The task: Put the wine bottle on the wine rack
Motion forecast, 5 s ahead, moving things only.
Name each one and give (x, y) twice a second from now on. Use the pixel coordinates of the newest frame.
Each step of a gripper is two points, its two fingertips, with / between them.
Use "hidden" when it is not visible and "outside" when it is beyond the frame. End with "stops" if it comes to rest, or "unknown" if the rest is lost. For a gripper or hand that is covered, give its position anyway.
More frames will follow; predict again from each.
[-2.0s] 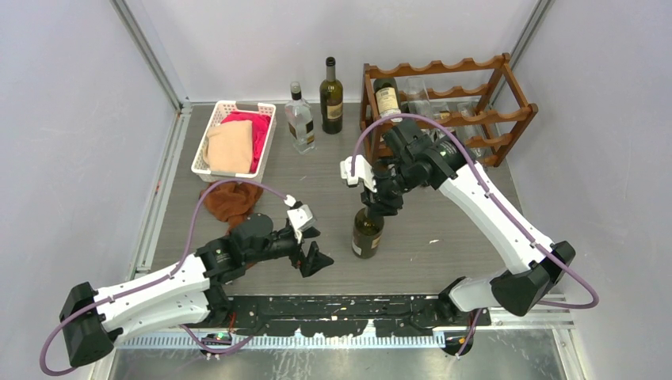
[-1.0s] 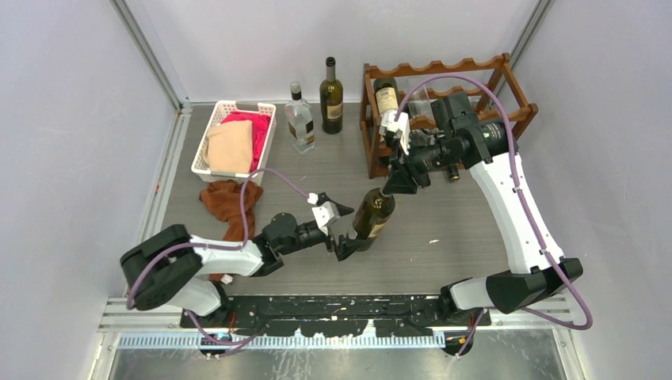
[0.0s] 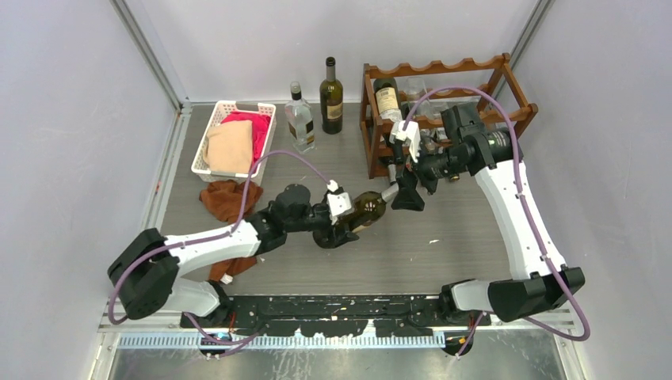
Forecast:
dark green wine bottle: (353, 218) (335, 235) (335, 238) (335, 237) (335, 237) (340, 235) (361, 224) (397, 206) (453, 195) (485, 186) (493, 175)
robot's left gripper: (352, 211)/(359, 235) (333, 228)/(334, 253) (333, 229)/(333, 255) (332, 229)/(333, 254) (332, 230)/(333, 255) (333, 229)/(334, 254) (330, 215)/(332, 251) (300, 200)/(313, 237) (291, 211)/(306, 241) stops
robot's right gripper: (392, 206)/(400, 179) (395, 232)/(391, 198) (384, 237)/(379, 214) (380, 238)/(377, 225) (376, 239)/(373, 222) (377, 237)/(375, 226) (396, 237)/(397, 227) (432, 227)/(437, 218) (477, 215)/(486, 207) (524, 214)/(536, 210) (508, 203)/(519, 200)

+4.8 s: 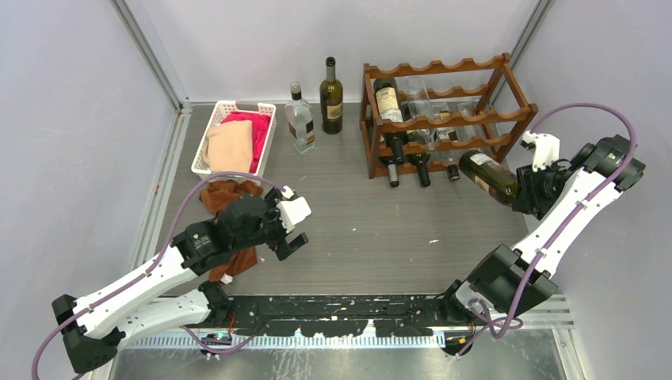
dark green wine bottle: (494, 180) (491, 166) (490, 159) (483, 154) (473, 139) (462, 121) (454, 112) (454, 109) stops
robot's right gripper: (514, 207)/(526, 204) (503, 197)/(514, 195) (500, 189)/(511, 189) (491, 184)/(501, 184) (475, 169)/(484, 170) (462, 149)/(471, 150) (451, 141)/(460, 142) (450, 138)/(459, 139) (450, 138)/(461, 138) (451, 130)/(464, 129) (457, 127)/(464, 127)

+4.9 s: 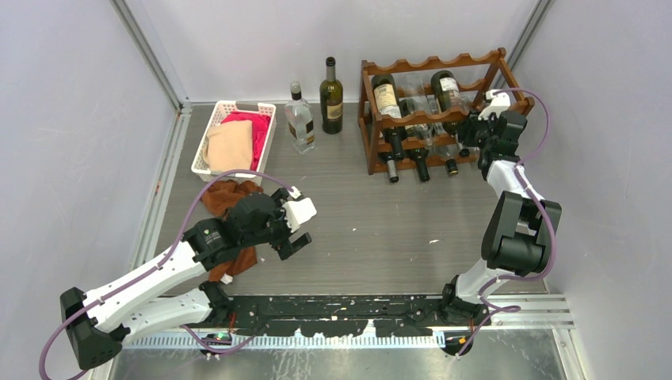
dark green wine bottle: (449, 107) (449, 107) (449, 107) (449, 107) (449, 107) (449, 107) (447, 110) (440, 116) (432, 123) stops
wooden wine rack: (441, 111) (441, 111) (441, 111) (441, 111) (441, 111) (441, 112) (438, 113) (431, 120) (421, 128) stops
robot's left gripper: (290, 212)/(305, 241) (290, 212)/(305, 242) (302, 193)/(324, 216) (343, 153)/(359, 169) (361, 128)/(374, 148) (376, 129)/(384, 144) (376, 136)/(380, 143) (367, 146)/(371, 152) (358, 156)/(361, 162) (332, 146)/(344, 164) (272, 131)/(293, 143)
robot's right gripper: (456, 127)/(463, 127) (469, 133)/(482, 132) (478, 147)/(498, 149) (473, 153)/(488, 158) (471, 153)/(486, 157) (471, 154)/(486, 157) (470, 154)/(486, 157) (467, 155)/(482, 157) (457, 159)/(472, 158) (450, 167)/(466, 165) (442, 173)/(459, 167)

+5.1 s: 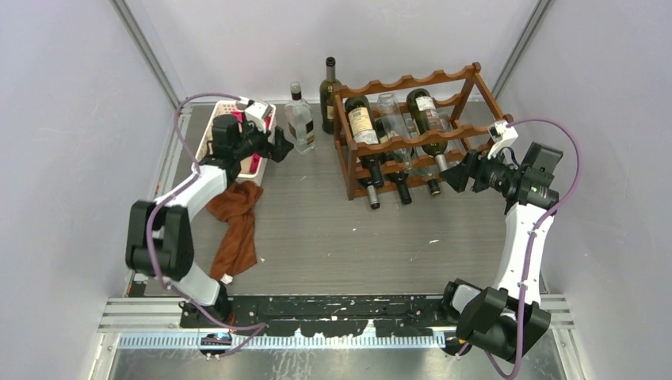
clear glass bottle with dark cap: (299, 121) (299, 121) (299, 121) (297, 135) (299, 179) (298, 228) (325, 262) (342, 258) (346, 257) (349, 254) (358, 252)
robot's left gripper: (272, 133)/(293, 144) (284, 126)/(303, 140) (297, 116)/(312, 129) (296, 132)/(308, 140) (298, 174)/(309, 185) (297, 225)/(308, 236) (327, 254)/(335, 273) (342, 250)/(346, 272) (349, 247)/(352, 269) (350, 238)/(355, 271) (337, 238)/(342, 270)
robot's right gripper: (441, 173)/(459, 168) (437, 176)/(456, 170) (437, 178)/(456, 172) (436, 181)/(455, 175) (436, 194)/(454, 181) (426, 228)/(438, 200) (408, 256)/(402, 223) (394, 252)/(387, 221) (387, 249)/(383, 233) (390, 244)/(388, 233) (399, 246)/(398, 235)

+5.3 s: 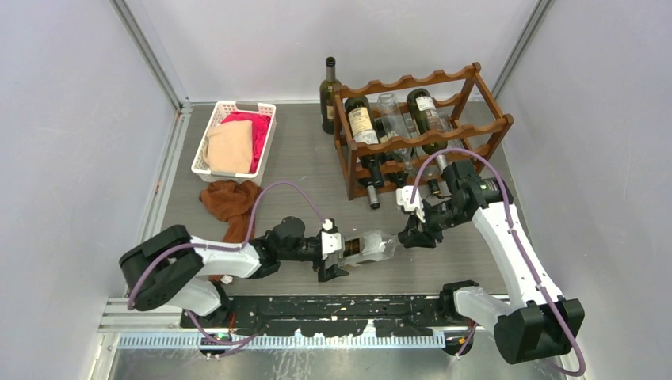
clear glass bottle with dark cap: (363, 249) (367, 251) (369, 253) (368, 254) (367, 255) (374, 251) (393, 237) (410, 212) (441, 198) (473, 183) (489, 171)
robot's left gripper: (347, 242)/(349, 272) (354, 245)/(355, 265) (351, 246)/(353, 266) (351, 246)/(353, 266) (351, 247)/(353, 266) (355, 233)/(357, 263) (313, 193)/(328, 227) (281, 212)/(300, 241) stops
robot's right gripper: (404, 244)/(403, 234) (411, 249)/(411, 238) (406, 259)/(404, 228) (394, 263)/(390, 233) (390, 259)/(387, 239) (399, 262)/(396, 239) (421, 251)/(423, 227) (439, 227)/(451, 203) (485, 199)/(510, 186) (494, 202)/(518, 198) (498, 186)/(522, 185)

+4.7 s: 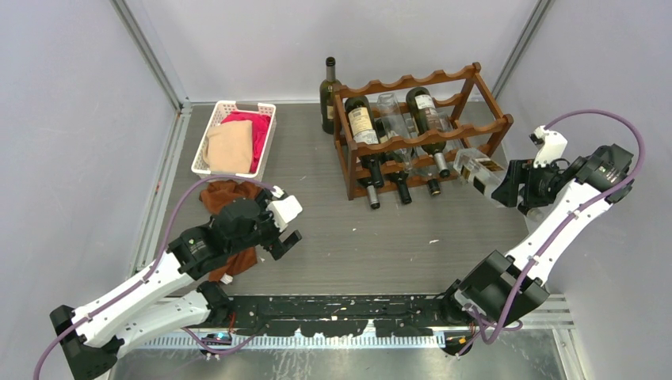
clear glass bottle with dark cap: (485, 177) (491, 167) (490, 164) (484, 156) (472, 136) (464, 123) (462, 117) (459, 114) stops
robot's right gripper: (494, 194)/(518, 192) (497, 184)/(520, 185) (493, 179)/(514, 182) (485, 172)/(505, 172) (471, 158)/(491, 157) (464, 148)/(484, 146) (460, 142)/(481, 140) (456, 140)/(477, 138) stops

